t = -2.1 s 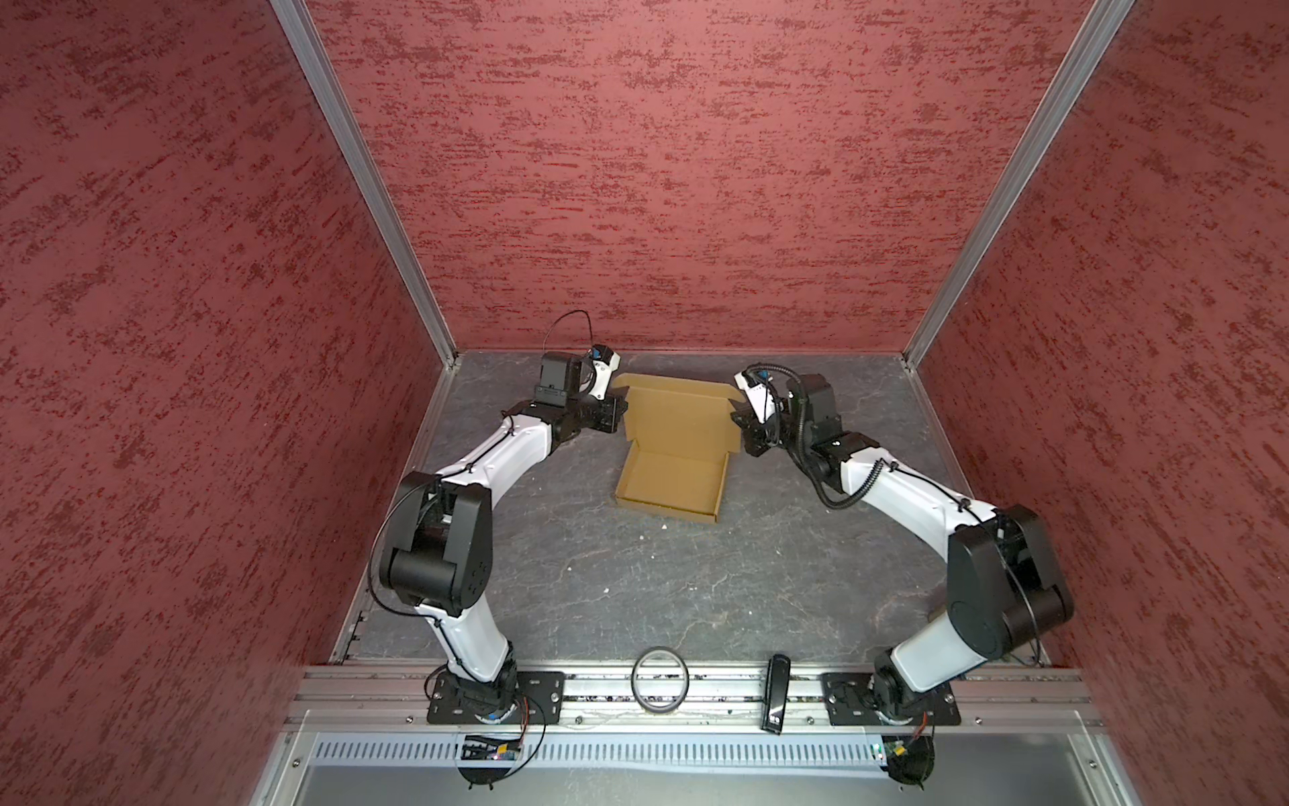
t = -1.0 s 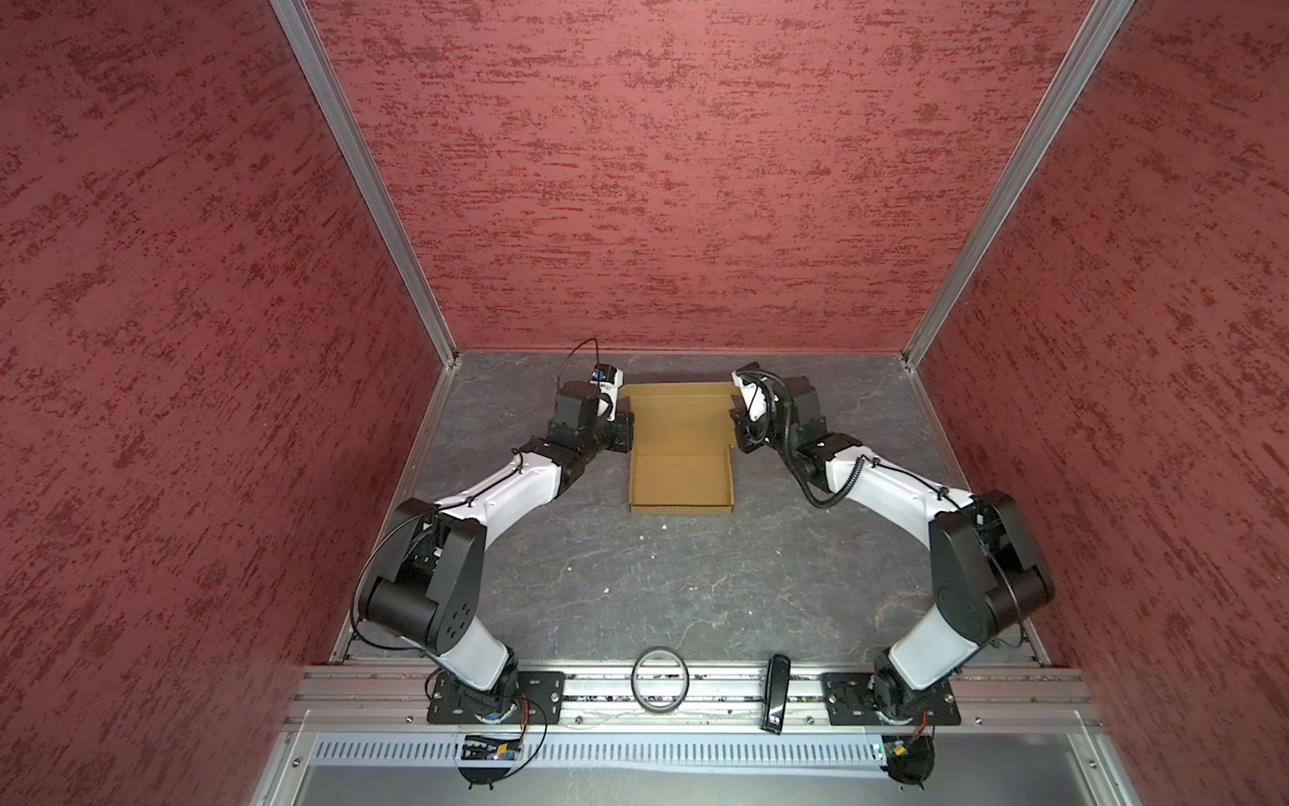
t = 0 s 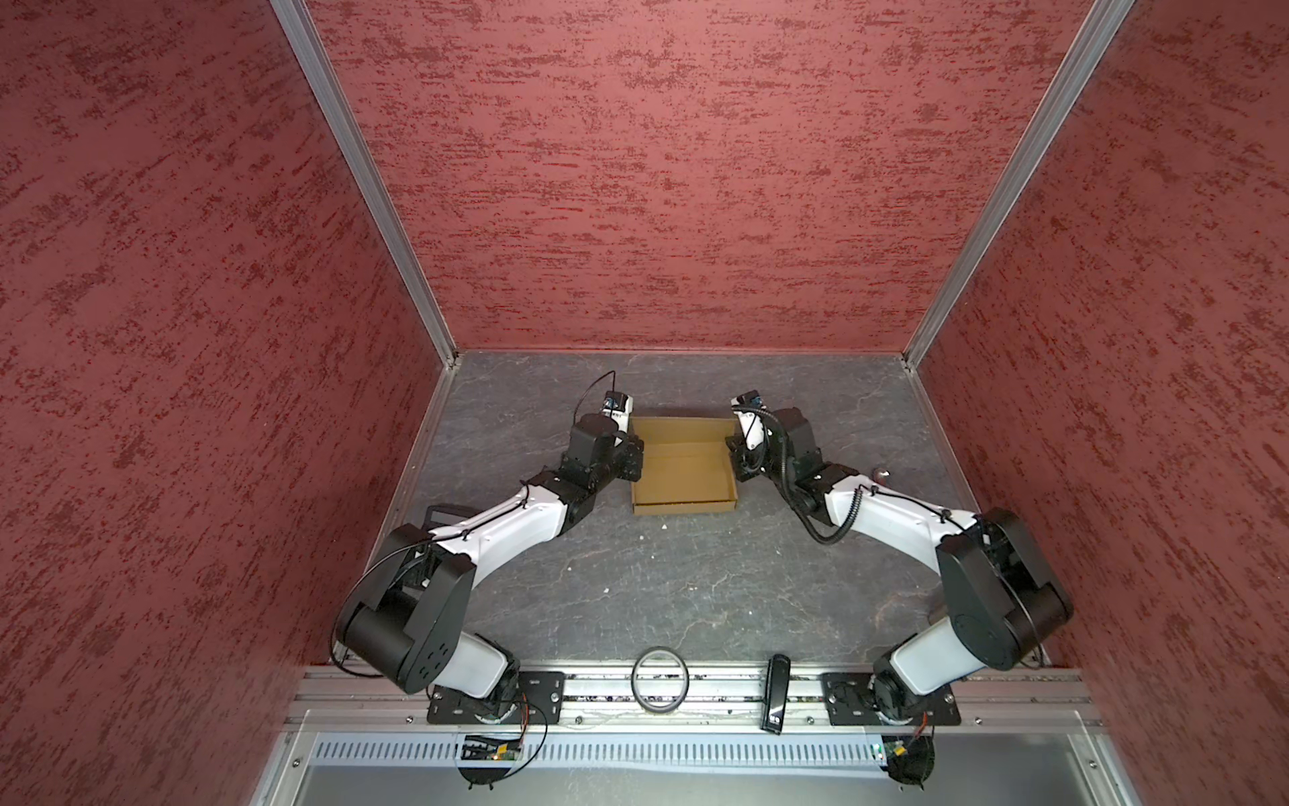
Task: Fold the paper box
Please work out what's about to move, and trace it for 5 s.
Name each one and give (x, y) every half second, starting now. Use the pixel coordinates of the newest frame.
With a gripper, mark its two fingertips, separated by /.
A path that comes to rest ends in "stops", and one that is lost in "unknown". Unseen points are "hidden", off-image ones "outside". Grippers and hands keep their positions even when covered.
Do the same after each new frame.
robot's left gripper: (637, 440)/(638, 440) (643, 459)/(643, 459) (640, 464)/(640, 465) (642, 465)/(642, 465) (641, 465)/(641, 465) (641, 465)/(641, 465) (641, 465)/(641, 465) (640, 465)/(640, 465) (640, 466)/(640, 466) (637, 469)/(638, 470) (634, 480)/(644, 482)
robot's right gripper: (725, 442)/(730, 440) (716, 472)/(724, 468) (716, 482)/(729, 474) (750, 480)/(761, 472) (779, 451)/(793, 450) (763, 459)/(774, 460) (744, 458)/(753, 459) (737, 460)/(745, 461) (737, 460)/(746, 461) (758, 479)/(768, 479) (767, 431)/(790, 436)

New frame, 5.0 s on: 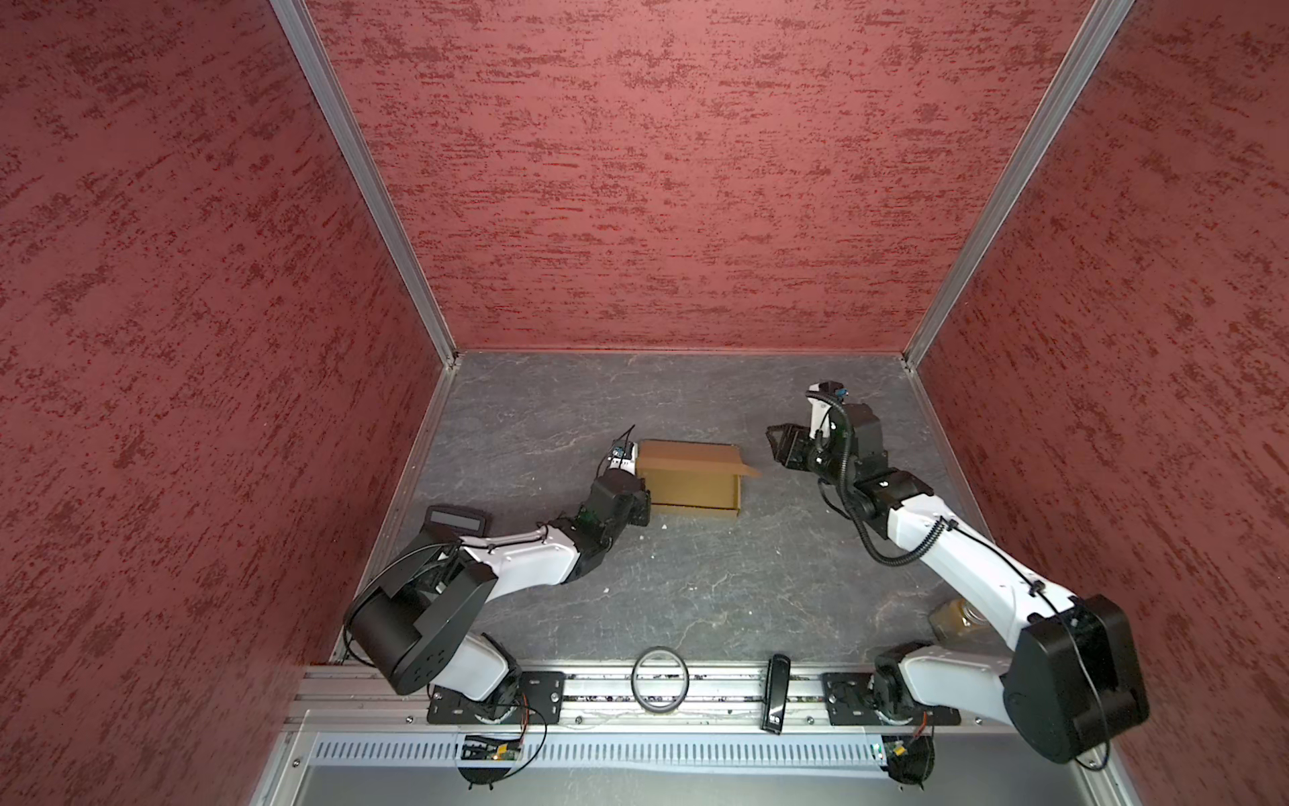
robot's left gripper: (634, 480)/(644, 482) (626, 481)/(652, 484) (578, 469)/(629, 469) (600, 479)/(639, 478) (619, 482)/(641, 481) (622, 472)/(639, 471) (633, 461)/(641, 461) (632, 469)/(640, 470) stops
robot's right gripper: (767, 431)/(790, 436) (738, 450)/(764, 454) (734, 482)/(760, 486) (733, 487)/(755, 490) (735, 485)/(749, 487) (735, 483)/(750, 485) stops

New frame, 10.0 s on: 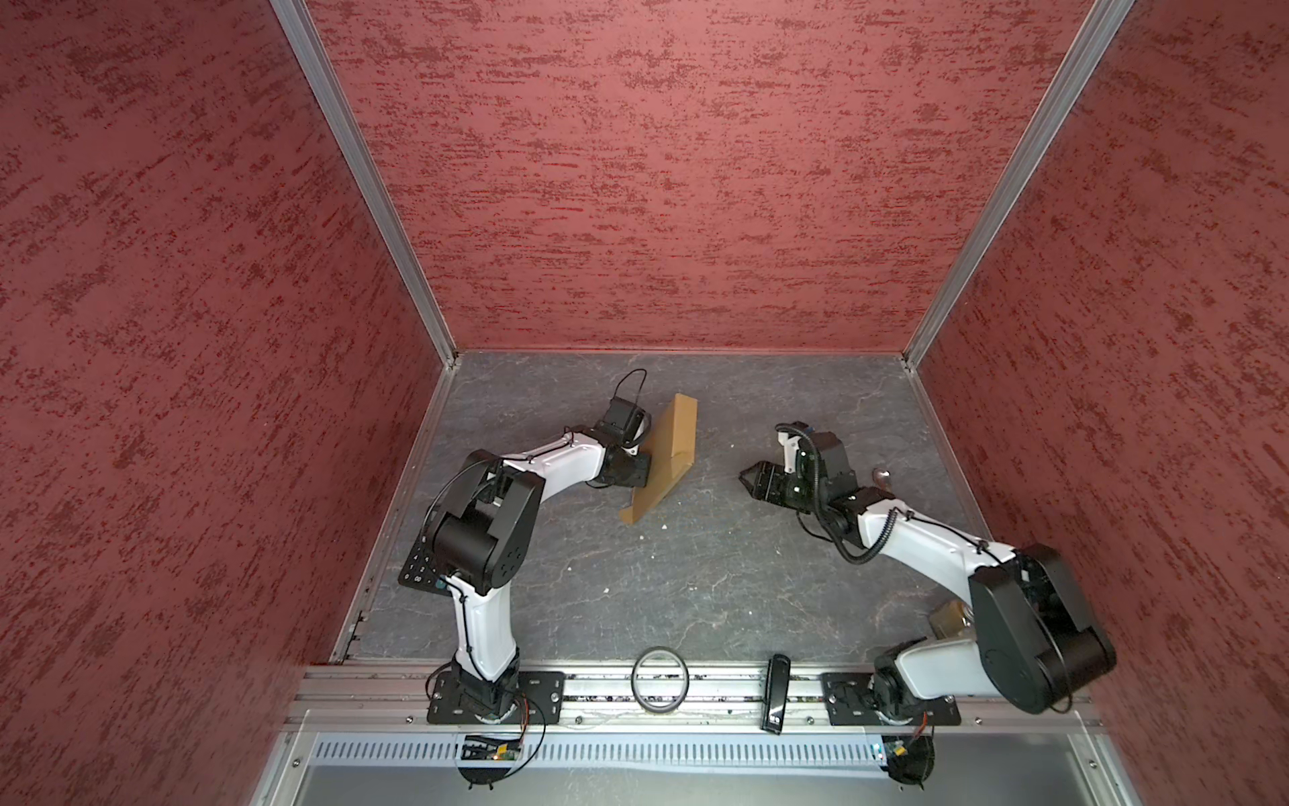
brown cardboard box: (663, 457) (663, 457) (663, 457) (663, 458) (665, 459) (668, 459) (669, 461) (670, 463) (687, 447) (707, 426) (710, 416)
robot's left gripper: (636, 475)/(636, 475) (636, 475)/(636, 475) (636, 476)/(636, 476) (636, 476)/(637, 476) (637, 475)/(638, 475) (636, 471)/(637, 471) (638, 464)/(639, 464) (635, 461)/(638, 462) (586, 420)/(628, 419) (594, 443)/(623, 429) (639, 413)/(652, 406)
robot's right gripper: (741, 475)/(764, 483) (736, 410)/(764, 419) (694, 404)/(723, 413) (669, 414)/(698, 421) (668, 434)/(695, 440) (671, 438)/(693, 444) (671, 445)/(693, 452) (674, 447)/(690, 453) (683, 448)/(698, 453) (733, 412)/(743, 416) (737, 401)/(742, 404)

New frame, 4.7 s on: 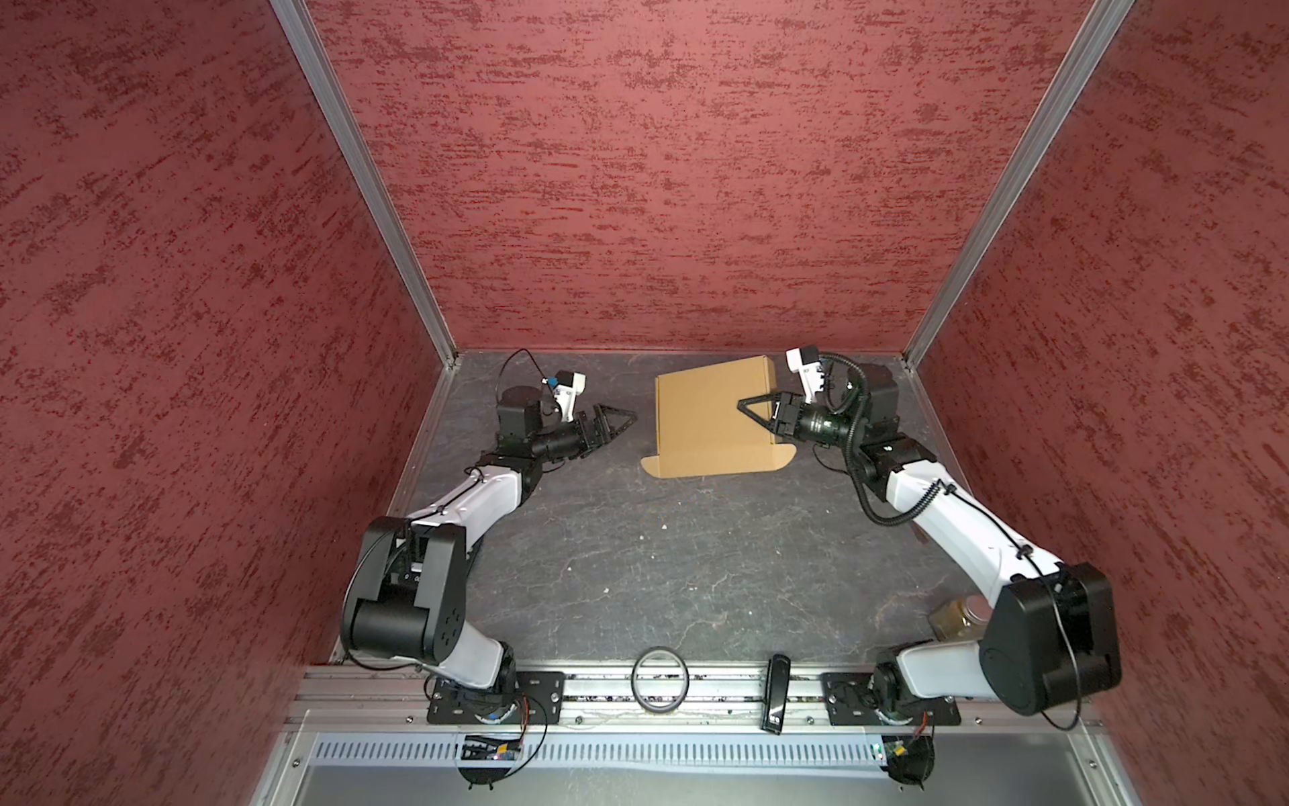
brown cardboard box: (715, 417) (707, 415) (703, 411) (699, 409) (699, 406) (694, 401) (672, 385) (654, 381) (661, 402) (666, 423) (663, 429)
robot's left gripper: (616, 429)/(636, 417) (652, 412)/(663, 408) (671, 407)/(675, 407) (678, 400)/(677, 400) (679, 398)/(678, 398) (679, 395)/(678, 394) (648, 380)/(647, 377) (631, 388)/(629, 373) (633, 410)/(631, 390) (639, 438)/(640, 416) (633, 441)/(637, 419)
robot's right gripper: (738, 404)/(745, 408) (737, 401)/(741, 403) (735, 396)/(737, 398) (734, 394)/(736, 395) (732, 391)/(733, 392) (733, 390)/(735, 390) (765, 384)/(770, 385) (772, 387)/(791, 376) (761, 430)/(779, 403) (758, 453)/(770, 417) (752, 456)/(760, 412)

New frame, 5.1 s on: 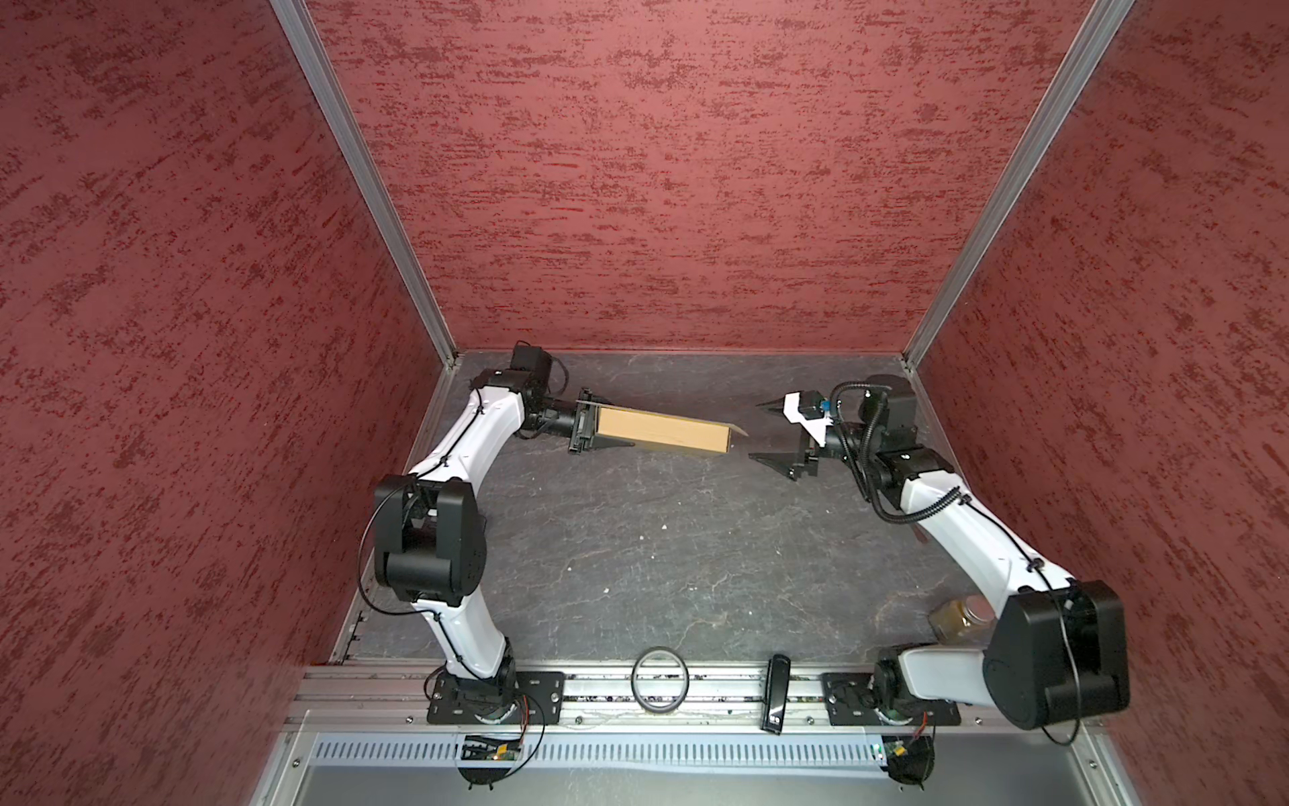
brown cardboard box: (663, 429) (677, 429) (681, 425) (684, 421) stops
robot's left gripper: (634, 442)/(637, 421) (648, 442)/(652, 421) (651, 436)/(655, 415) (654, 431)/(658, 410) (664, 429)/(668, 408) (665, 428)/(668, 407) (664, 429)/(668, 408) (664, 429)/(667, 408) (663, 426)/(666, 406) (656, 426)/(660, 399) (648, 424)/(652, 394)
robot's right gripper: (749, 454)/(756, 410) (728, 463)/(729, 415) (716, 467)/(715, 419) (707, 465)/(709, 416) (702, 454)/(710, 410) (703, 444)/(711, 412) stops

